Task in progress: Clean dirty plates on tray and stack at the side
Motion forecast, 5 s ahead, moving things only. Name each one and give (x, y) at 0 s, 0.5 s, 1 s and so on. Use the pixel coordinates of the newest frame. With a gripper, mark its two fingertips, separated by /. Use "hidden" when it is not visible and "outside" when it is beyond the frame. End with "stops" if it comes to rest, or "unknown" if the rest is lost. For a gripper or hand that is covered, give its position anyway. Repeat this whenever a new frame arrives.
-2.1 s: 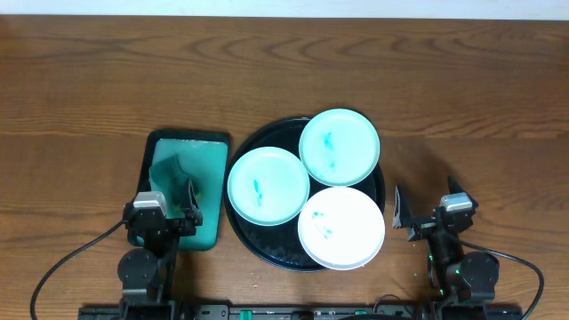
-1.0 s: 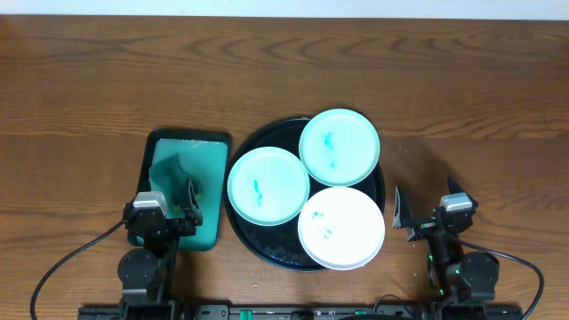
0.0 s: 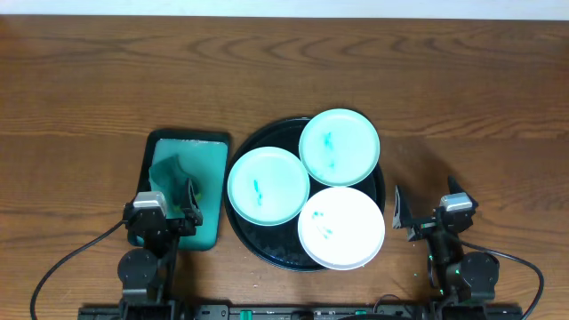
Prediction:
robot's left gripper: (152, 184)/(188, 181) (153, 184)/(189, 181) (171, 189)/(204, 187) (166, 173)/(202, 163) (172, 189)/(206, 178) stops
robot's right gripper: (398, 185)/(446, 178) (398, 185)/(446, 178) (398, 185)/(446, 178) (399, 185)/(447, 178) (398, 185)/(447, 178) (401, 181)/(450, 173) (389, 175)/(433, 162) (367, 148)/(406, 144) (349, 163)/(388, 153) (337, 157)/(375, 149) (290, 167)/(312, 167)

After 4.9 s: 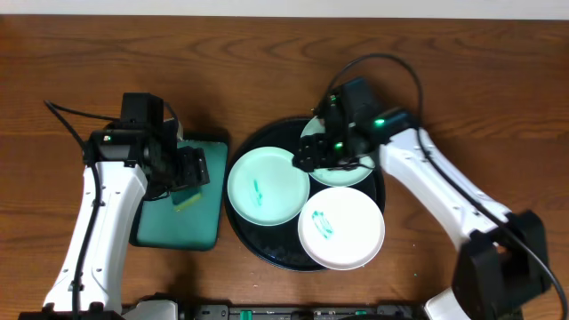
green and yellow sponge: (174, 182) (174, 182) (174, 182) (174, 182) (174, 182) (174, 182) (174, 182) (174, 182) (178, 182) (176, 167) (168, 130)
robot's left gripper: (172, 185)/(206, 175) (172, 185)/(206, 175) (172, 185)/(206, 174) (172, 184)/(206, 174) (172, 184)/(206, 174) (172, 184)/(206, 174) (164, 181)/(186, 171) (164, 182)/(182, 172) (176, 181)/(177, 180) (170, 159)/(172, 158) (163, 134)/(166, 134)
robot's right gripper: (293, 162)/(320, 162) (284, 174)/(310, 176) (295, 173)/(321, 177) (289, 182)/(310, 184) (296, 188)/(306, 190) (301, 185)/(301, 185) stops

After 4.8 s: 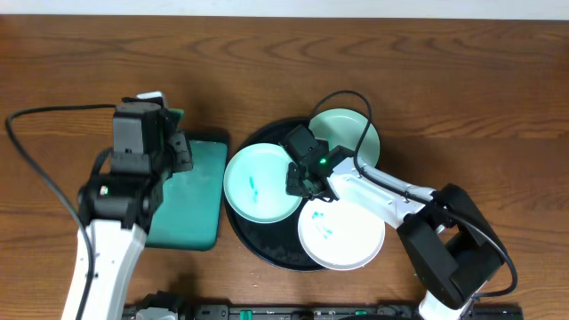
green and yellow sponge: (169, 132) (165, 127) (166, 128) (167, 129) (185, 172) (220, 176) (249, 180) (265, 182) (269, 185) (256, 180) (242, 182)
white plate: (341, 228) (341, 228) (341, 228) (341, 228) (341, 228) (341, 228) (341, 228) (341, 228) (337, 228) (328, 228) (326, 228)
round black tray: (304, 193) (304, 193) (304, 193) (304, 193) (304, 193) (304, 193) (304, 193) (304, 193) (300, 192) (294, 190) (291, 190)
rectangular basin of green water: (180, 189) (180, 189) (180, 189) (180, 189) (180, 189) (180, 189) (180, 189) (180, 189) (176, 189) (171, 188) (167, 188)
robot's left gripper: (167, 138)/(169, 138) (161, 134)/(163, 134) (161, 134)/(163, 134) (163, 137)/(166, 136) (184, 174)/(186, 173) (223, 174)/(225, 173) (251, 178)/(253, 178) (268, 178)/(270, 178) (279, 187)/(281, 187) (254, 178)/(255, 178) (223, 172)/(224, 172)

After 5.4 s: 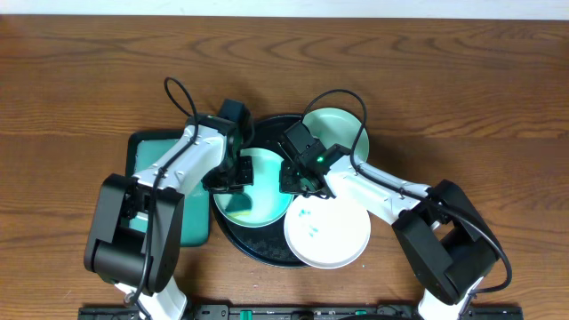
green and yellow sponge: (234, 191) (255, 186) (264, 173) (243, 171) (206, 174) (180, 179) (183, 185) stops
mint green plate: (253, 188) (253, 187) (253, 182) (253, 182) (253, 182) (253, 182) (253, 182) (254, 183) (254, 182) (252, 156) (260, 138)
robot's left gripper: (236, 192)/(238, 192) (262, 184)/(264, 184) (266, 169)/(267, 169) (235, 172)/(237, 172) (201, 165)/(203, 164) (178, 178)/(179, 177) (170, 189)/(194, 178) (146, 189)/(180, 172) (143, 195)/(178, 177) (135, 208)/(172, 189) (131, 209)/(168, 189)
robot's right gripper: (292, 184)/(292, 184) (292, 184)/(292, 184) (293, 185)/(293, 185) (293, 185)/(293, 185) (293, 185)/(293, 185) (293, 185)/(293, 185) (293, 185)/(293, 185) (294, 189)/(294, 189) (293, 188)/(293, 188) (293, 180)/(293, 180) (303, 140)/(303, 140)

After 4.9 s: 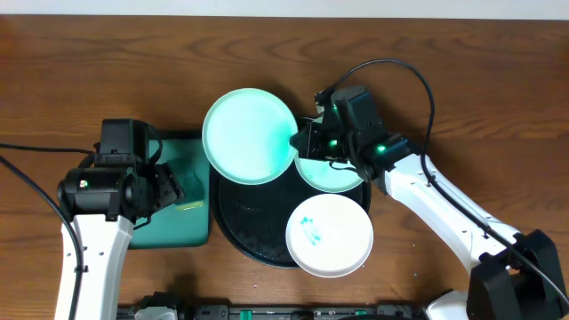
mint green plate: (250, 136) (291, 144) (290, 151) (288, 147) (291, 147) (293, 147) (290, 149) (286, 145) (289, 125) (362, 127) (435, 129)
robot's right gripper: (294, 139)/(294, 139) (334, 142)/(334, 142) (328, 138)/(328, 138) (312, 140)/(312, 140) (313, 143)/(313, 143) (313, 143)/(313, 143) (314, 142)/(314, 142) (299, 155)/(299, 155) (339, 121)/(339, 121) (452, 123)/(452, 123) (475, 152)/(475, 152)

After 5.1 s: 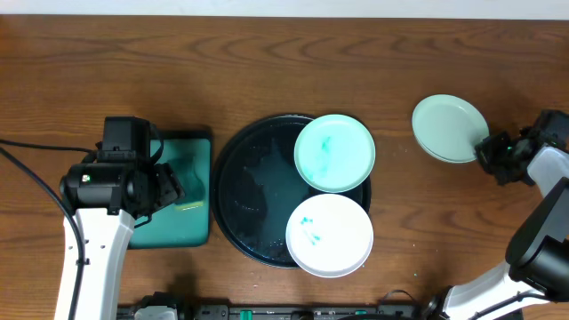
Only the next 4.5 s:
mint green plate: (334, 153) (334, 153) (334, 153) (335, 151) (335, 147) (313, 146) (297, 157) (295, 162) stops
robot's left gripper: (132, 209)/(169, 190) (132, 208)/(169, 189) (132, 208)/(169, 189) (132, 209)/(169, 190) (132, 209)/(169, 190) (132, 209)/(169, 190) (134, 210)/(176, 188) (139, 193)/(171, 176) (155, 184)/(176, 175) (180, 186)/(193, 182)
robot's right gripper: (478, 154)/(478, 155) (467, 120)/(478, 133) (378, 125)/(397, 129) (361, 143)/(375, 146) (366, 142)/(366, 142) (351, 143)/(351, 143) (328, 152)/(328, 152) stops

